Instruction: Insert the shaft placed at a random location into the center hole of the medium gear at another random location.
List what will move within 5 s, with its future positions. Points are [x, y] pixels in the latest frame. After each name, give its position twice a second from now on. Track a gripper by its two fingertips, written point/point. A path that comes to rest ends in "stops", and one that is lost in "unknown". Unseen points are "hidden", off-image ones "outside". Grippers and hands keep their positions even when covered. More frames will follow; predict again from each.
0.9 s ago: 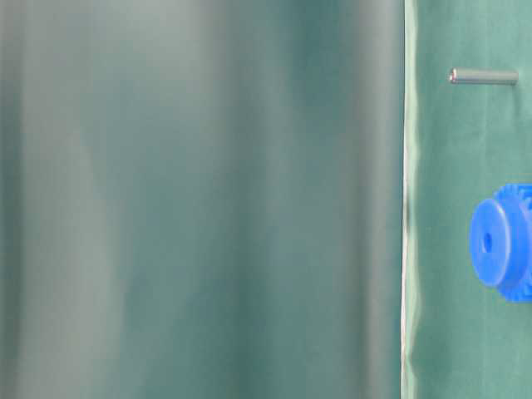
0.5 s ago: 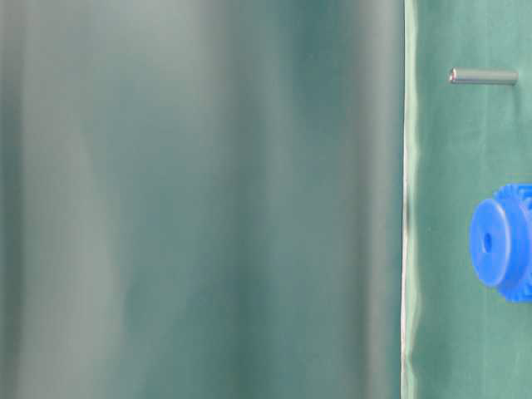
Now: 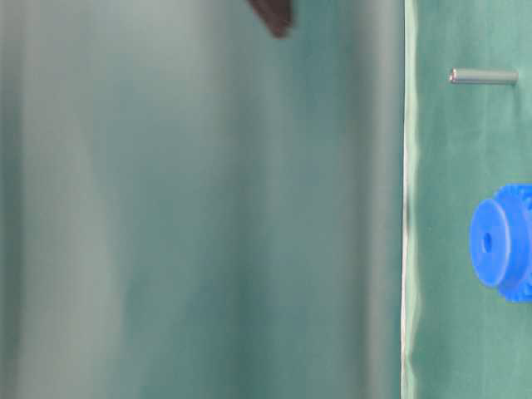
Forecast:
silver metal shaft: [484, 76] [484, 76] [484, 76] [484, 76] [455, 75] [404, 71] [404, 111] [405, 206] [406, 240] [432, 246] [449, 245]
black robot gripper: [282, 34]/[274, 27] [434, 72]/[411, 70] [453, 83]/[432, 79] [461, 88]/[445, 85] [428, 86]/[420, 83] [376, 83]/[371, 80] [375, 124]/[370, 120] [374, 220]/[369, 214] [374, 255]/[370, 249] [398, 261]/[393, 255] [414, 262]/[408, 257]

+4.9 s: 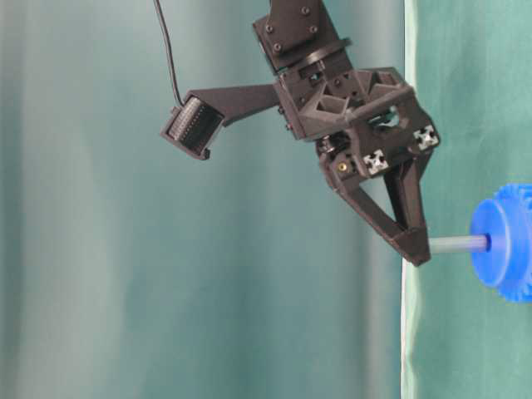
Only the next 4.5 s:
silver metal shaft: [455, 244] [404, 247] [438, 245] [471, 244] [443, 240] [443, 246] [474, 244] hidden hidden [509, 241]
black robot gripper: [420, 263]/[414, 257] [370, 261]/[366, 254] [404, 261]/[399, 255] [437, 262]/[431, 256] [409, 257]/[403, 251] [409, 264]/[403, 257] [440, 264]/[434, 257] [463, 261]/[456, 255] [479, 259]/[467, 251] [471, 263]/[441, 244]

